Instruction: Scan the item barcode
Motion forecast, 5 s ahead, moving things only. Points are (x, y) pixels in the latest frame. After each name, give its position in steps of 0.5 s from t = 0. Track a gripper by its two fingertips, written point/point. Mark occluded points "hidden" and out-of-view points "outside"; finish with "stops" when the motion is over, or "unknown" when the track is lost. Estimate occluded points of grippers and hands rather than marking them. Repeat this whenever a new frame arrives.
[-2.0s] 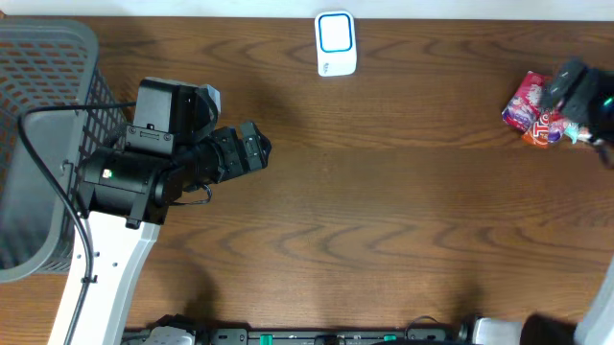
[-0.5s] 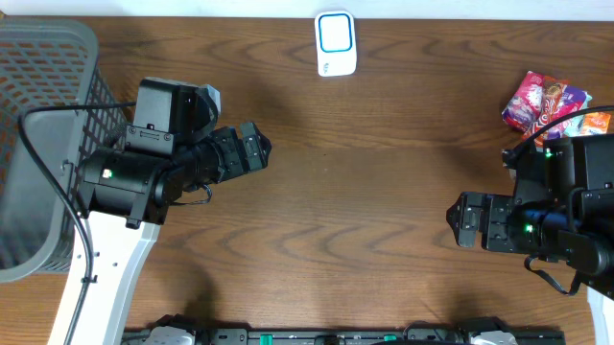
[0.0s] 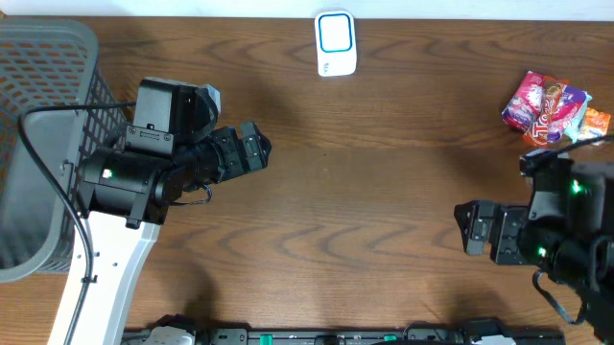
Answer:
robot's right gripper: (457, 209)/(518, 211) (448, 209)/(506, 209) (438, 212)/(494, 201) (433, 220)/(488, 204) (425, 216)/(478, 198) (420, 205)/(473, 186) (422, 199)/(476, 182) (418, 202)/(468, 190) stops

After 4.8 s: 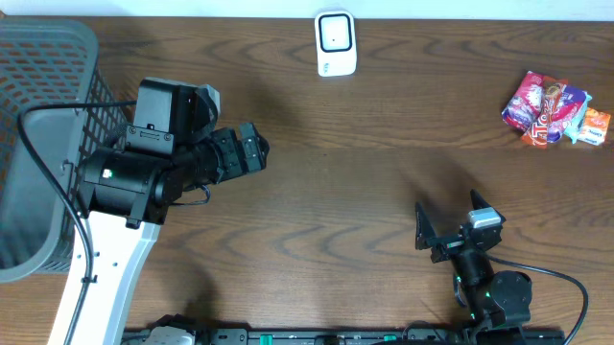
robot's left gripper: (218, 158)/(267, 146) (214, 179)/(261, 175) (201, 196)/(250, 215) (194, 187)/(245, 206) (174, 180)/(228, 193) (181, 187)/(232, 200) (172, 192)/(223, 199) stops

